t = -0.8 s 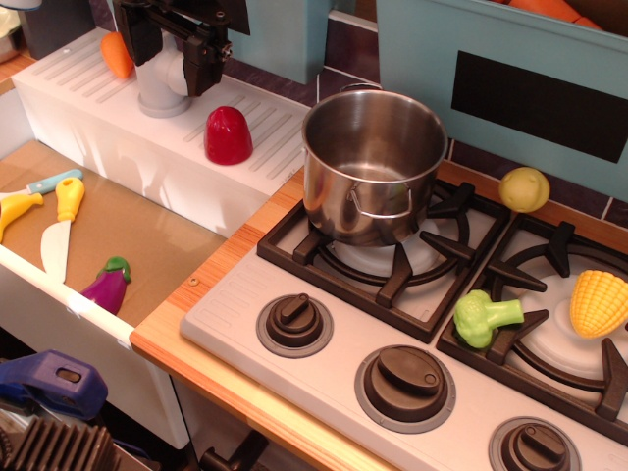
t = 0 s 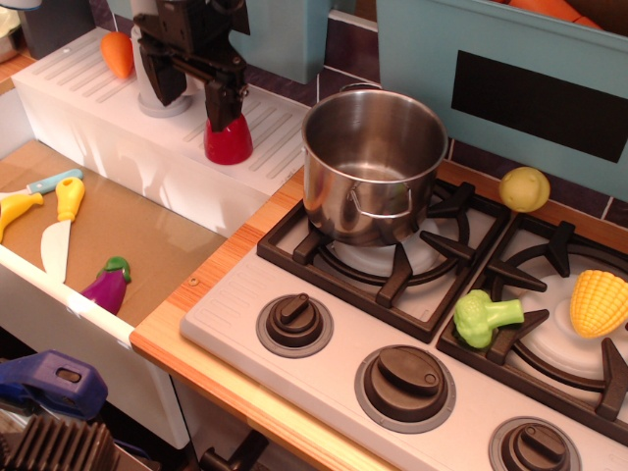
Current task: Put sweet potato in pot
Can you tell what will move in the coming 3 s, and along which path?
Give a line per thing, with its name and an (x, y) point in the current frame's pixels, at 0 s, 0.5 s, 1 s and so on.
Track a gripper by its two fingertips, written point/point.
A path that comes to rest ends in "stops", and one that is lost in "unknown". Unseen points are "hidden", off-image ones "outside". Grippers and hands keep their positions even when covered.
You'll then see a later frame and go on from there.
red toy sweet potato: (228, 136) (227, 135) (226, 133) (239, 114) (243, 64) (266, 40) (323, 49)
black robot gripper: (167, 104)/(219, 131) (181, 116)/(232, 139) (195, 129)/(245, 148) (212, 110)/(260, 129) (215, 63)/(270, 81) (234, 41)/(300, 56) (286, 52)/(361, 65)

